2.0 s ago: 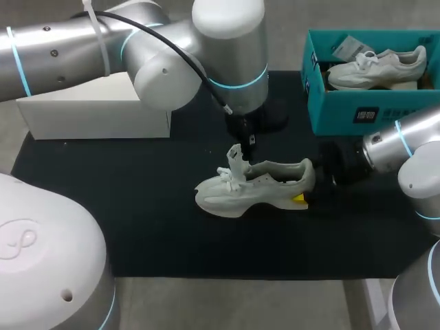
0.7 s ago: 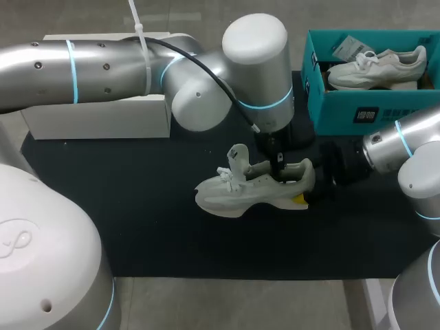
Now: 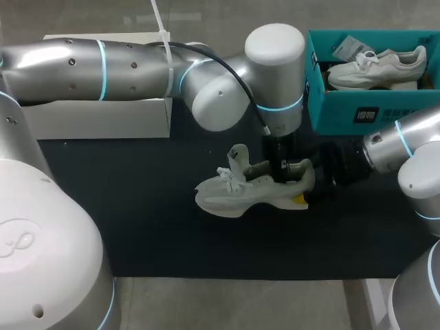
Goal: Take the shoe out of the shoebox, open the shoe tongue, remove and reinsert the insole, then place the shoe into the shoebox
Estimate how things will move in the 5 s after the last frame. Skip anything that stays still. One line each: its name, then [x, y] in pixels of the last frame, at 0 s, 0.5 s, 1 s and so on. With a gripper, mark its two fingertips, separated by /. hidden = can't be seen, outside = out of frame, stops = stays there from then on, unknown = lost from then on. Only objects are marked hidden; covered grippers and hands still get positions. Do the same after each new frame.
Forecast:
blue and black insole: [255, 191] [256, 191] [256, 192] [256, 192] [256, 191] [256, 190] [255, 189] [255, 185] [258, 175] [272, 159] [292, 137]
left gripper: [281, 194]/[279, 178] [278, 196]/[276, 179] [274, 199]/[272, 180] [272, 200]/[270, 180] [272, 200]/[270, 181] [271, 199]/[269, 182] [271, 197]/[268, 184] [267, 186]/[265, 180] [269, 170]/[267, 166] [281, 150]/[281, 146] [298, 126]/[300, 122]

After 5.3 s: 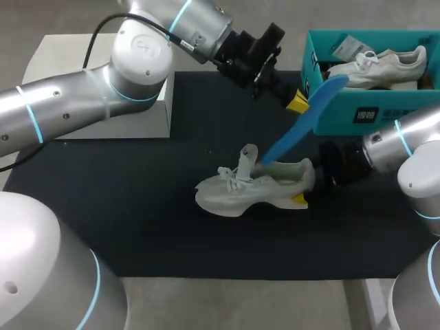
blue and black insole: [302, 123] [303, 122] [307, 117] [302, 115] [282, 129] [270, 141] [268, 148] [265, 155] stops
left gripper: [307, 112]/[309, 108] [307, 111]/[309, 107] [305, 102]/[307, 97] [296, 96]/[297, 92] [272, 101]/[272, 99] [255, 110]/[256, 107] [252, 117]/[252, 115] [248, 124]/[249, 122] stops
right gripper: [291, 199]/[292, 175] [291, 199]/[292, 175] [291, 199]/[292, 175] [291, 199]/[292, 175] [291, 199]/[292, 175] [291, 199]/[292, 175] [291, 199]/[292, 175] [291, 199]/[292, 175] [292, 201]/[291, 173] [293, 203]/[290, 170] [295, 198]/[291, 163]

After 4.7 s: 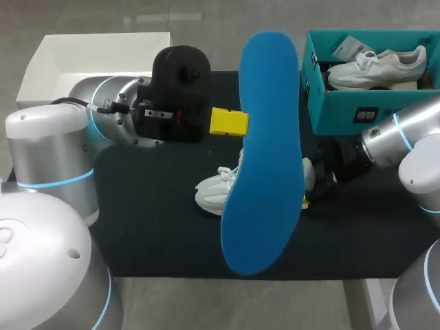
right gripper: [294, 204]/[290, 169] [296, 194]/[291, 159] [298, 185]/[292, 150] [301, 180]/[294, 146] [303, 179]/[295, 145] [298, 178]/[292, 145] [297, 178]/[292, 145] [297, 178]/[292, 145] [297, 178]/[292, 145] [294, 178]/[289, 145] [278, 180]/[274, 148]

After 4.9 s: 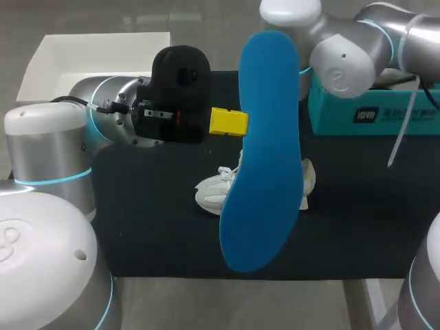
white sneaker: [254, 187] [254, 187] [254, 187] [256, 186] [250, 166] [245, 145] [251, 148] [252, 154] [250, 160] stops
right gripper: [280, 179]/[276, 147] [269, 184]/[266, 153] [269, 190]/[267, 162] [272, 182]/[270, 172] [266, 162]/[266, 156] [259, 143]/[262, 140] [258, 146]/[263, 144] [257, 152]/[262, 150] [255, 159]/[263, 156] [247, 162]/[271, 159] [242, 144]/[278, 150]

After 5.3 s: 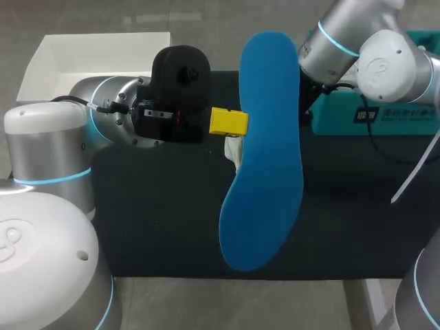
blue and black insole: [263, 154] [263, 154] [263, 154] [263, 154] [263, 157] [253, 128] [243, 98] [245, 103] [245, 105] [245, 113] [250, 110]
left gripper: [247, 125]/[248, 122] [247, 125]/[248, 122] [247, 125]/[248, 122] [247, 125]/[248, 122] [247, 133]/[247, 129] [235, 114]/[236, 110] [223, 95]/[226, 91] [227, 102]/[231, 98] [227, 109]/[231, 105] [227, 121]/[230, 116] [235, 122]/[238, 118]
right gripper: [242, 130]/[279, 140] [239, 110]/[272, 129] [263, 72]/[276, 115] [283, 53]/[286, 100] [289, 50]/[294, 96] [289, 51]/[294, 95] [288, 52]/[293, 94] [288, 52]/[293, 94] [288, 52]/[293, 94] [287, 50]/[292, 93] [275, 49]/[281, 91]

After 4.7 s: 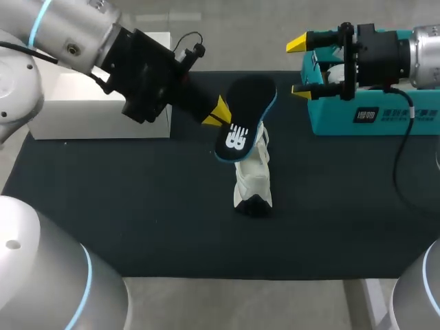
blue and black insole: [245, 118] [254, 105] [256, 104] [256, 106] [254, 106] [250, 103] [248, 100] [247, 98] [250, 97] [260, 97] [265, 98]
left gripper: [227, 126]/[230, 122] [240, 118]/[242, 114] [235, 115]/[244, 108] [225, 113]/[243, 102] [212, 96]/[244, 82] [205, 61]/[253, 51] [212, 43]/[264, 38] [218, 38]/[271, 36] [219, 44]/[270, 36] [218, 61]/[261, 39] [217, 74]/[253, 42]
right gripper: [286, 49]/[291, 91] [268, 49]/[274, 91] [264, 61]/[269, 91] [262, 76]/[266, 89] [259, 84]/[262, 88] [256, 82]/[258, 86] [254, 79]/[257, 84] [253, 77]/[256, 82] [257, 77]/[260, 82] [267, 77]/[270, 82] [272, 78]/[274, 82]

